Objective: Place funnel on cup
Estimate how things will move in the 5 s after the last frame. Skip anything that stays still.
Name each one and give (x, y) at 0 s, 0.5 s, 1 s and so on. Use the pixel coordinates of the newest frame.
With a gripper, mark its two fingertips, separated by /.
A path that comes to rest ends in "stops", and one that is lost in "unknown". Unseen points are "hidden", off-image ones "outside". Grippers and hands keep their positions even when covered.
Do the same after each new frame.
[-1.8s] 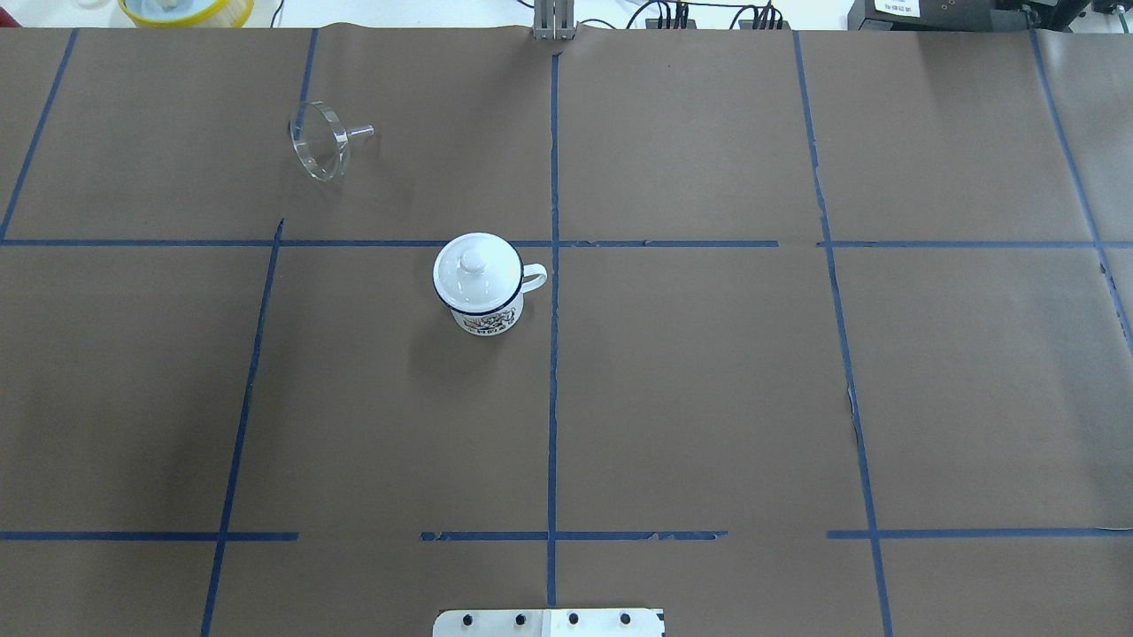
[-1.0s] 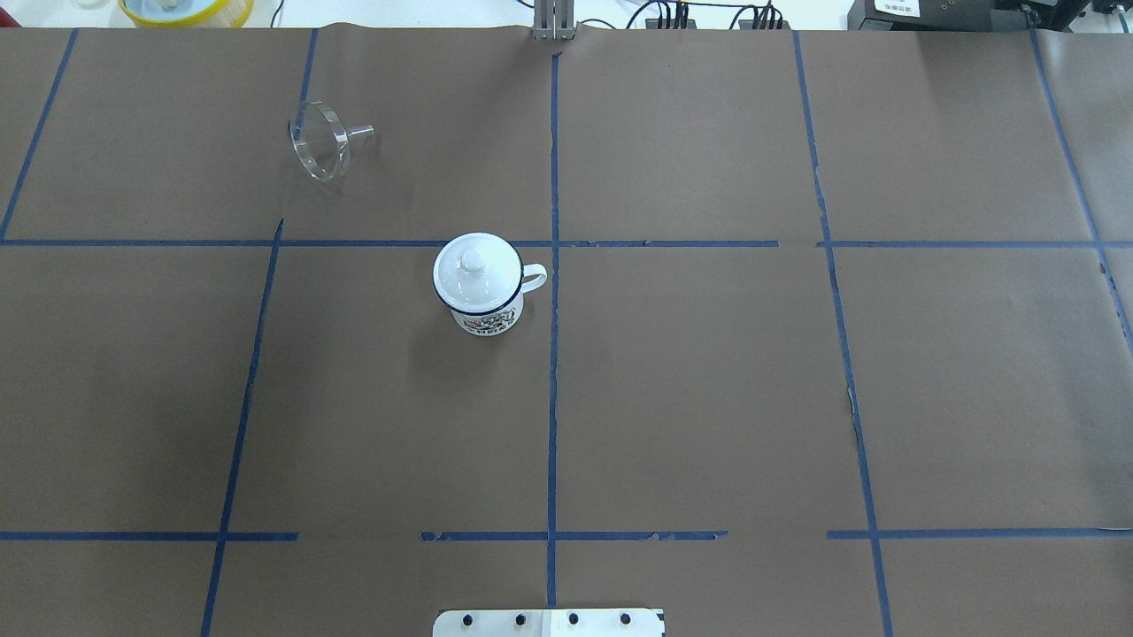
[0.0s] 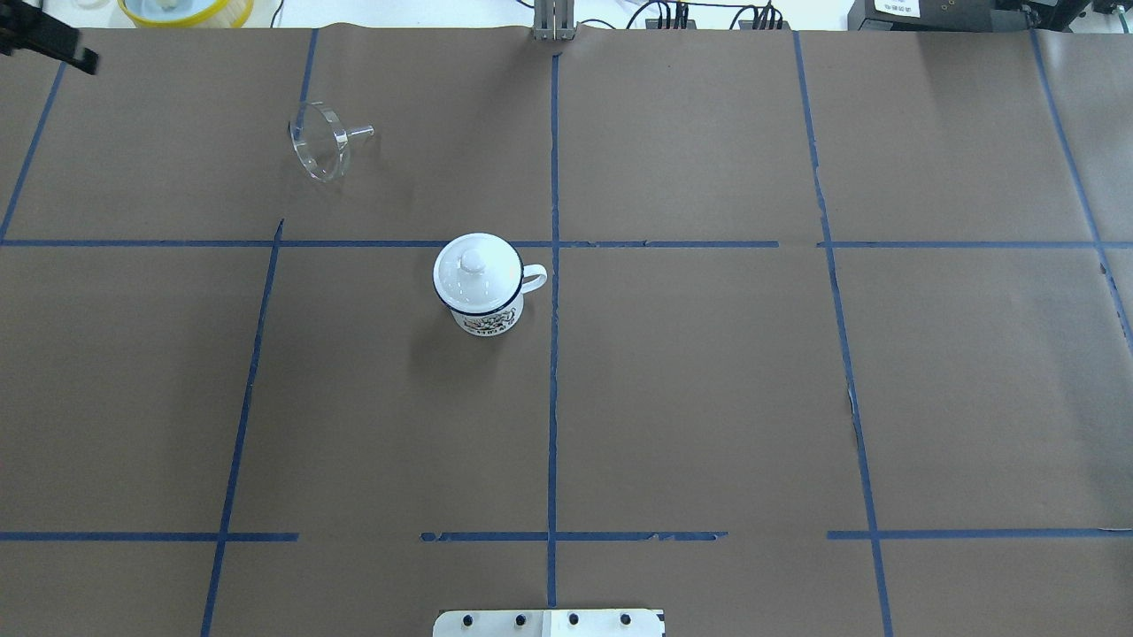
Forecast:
robot's left gripper: (16, 49)/(91, 66) (286, 145)/(363, 135) (417, 209)/(495, 195) (442, 249)/(514, 237) (445, 250)/(513, 241) (440, 254)/(503, 246) (445, 262)/(505, 254) (446, 263)/(503, 256) (446, 264)/(502, 256) (459, 260)/(488, 256) (454, 247)/(482, 243)

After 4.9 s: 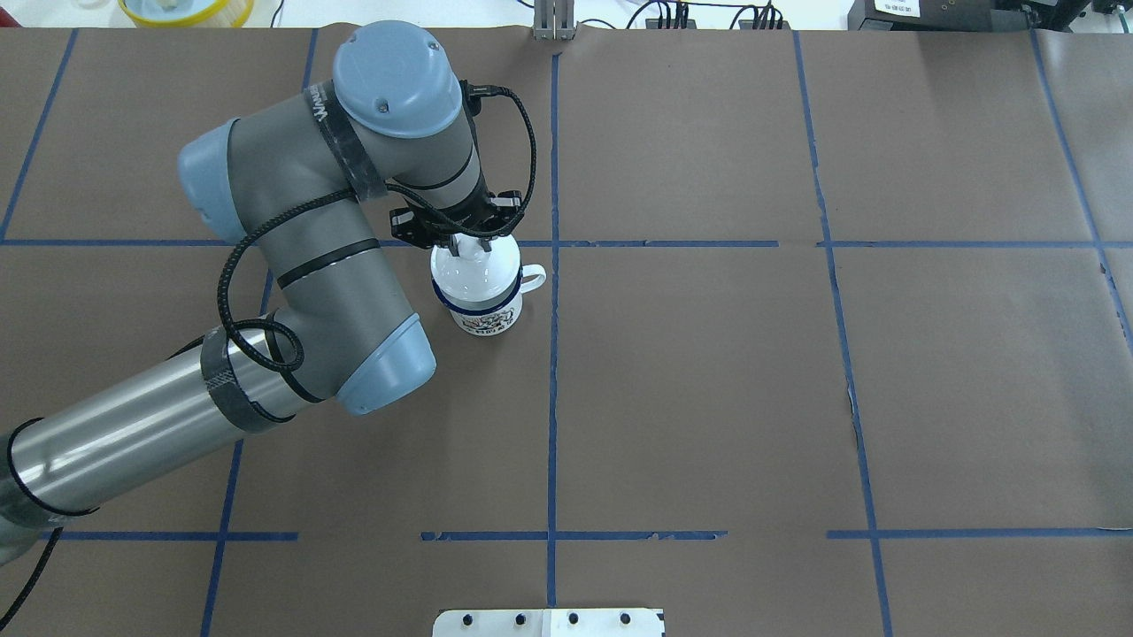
white cup lid with knob: (475, 262) (455, 316) (436, 369) (427, 409) (421, 427) stops
robot's left gripper: (458, 249)/(485, 245) (422, 264)/(452, 259) (414, 352)/(444, 349) (411, 405)/(439, 402) (405, 416)/(432, 414) (405, 417)/(432, 415) (397, 416)/(440, 413) (353, 322)/(428, 310) (285, 166)/(351, 128) (268, 122)/(309, 72) (271, 125)/(304, 80)

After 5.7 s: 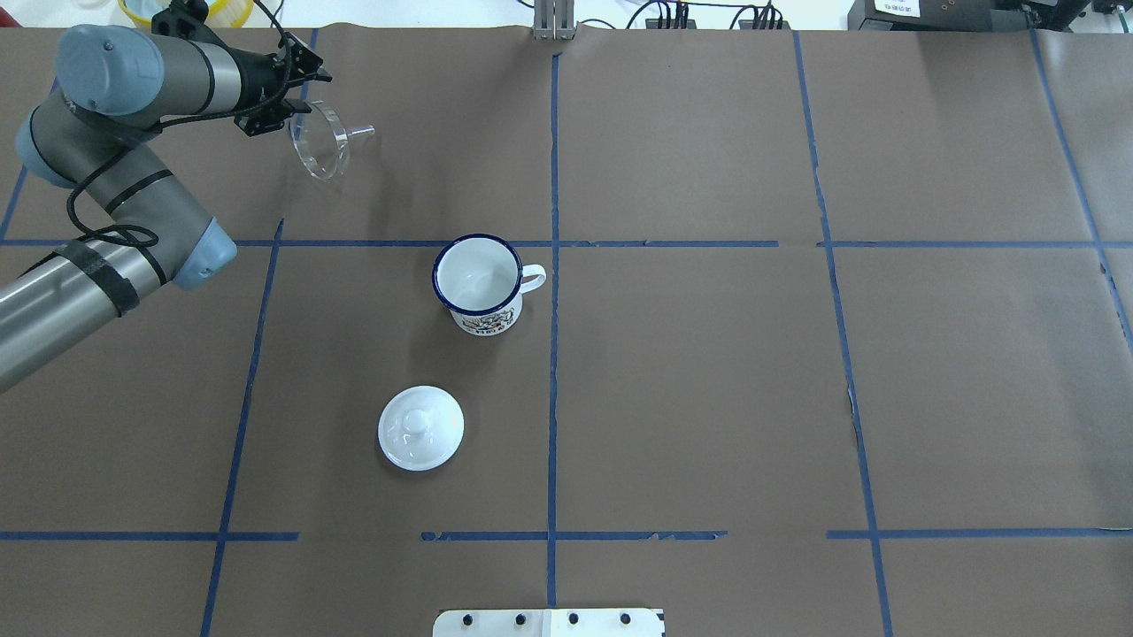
clear glass funnel: (328, 140) (328, 138) (330, 134) (375, 133) (421, 132) (466, 131) hidden (464, 248) (473, 268) (476, 273) hidden
robot's left gripper: (308, 108)/(328, 78) (311, 108)/(327, 83) (322, 107)/(330, 95) (334, 89)/(336, 86) (373, 49)/(375, 46) (481, 94)/(484, 91) (503, 195)/(505, 193) (499, 232)/(502, 230) (506, 248)/(508, 247) (506, 244)/(513, 241) (483, 245)/(528, 223)

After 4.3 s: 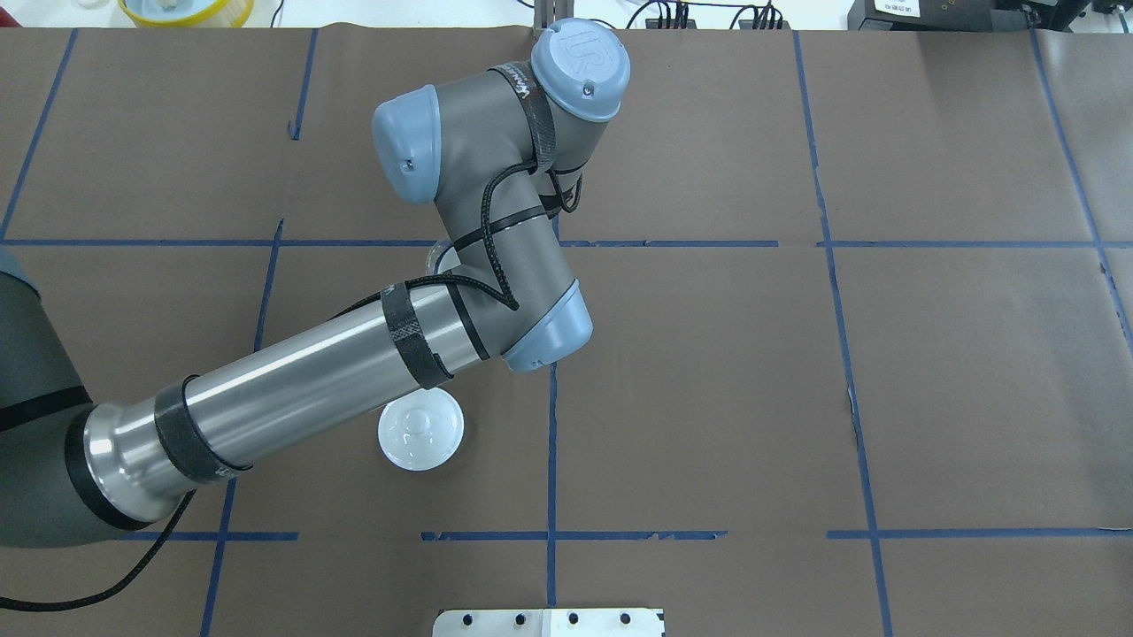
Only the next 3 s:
robot's left gripper: (507, 246)/(510, 244) (499, 246)/(519, 235) (407, 216)/(480, 195) (125, 100)/(213, 117) outside outside outside

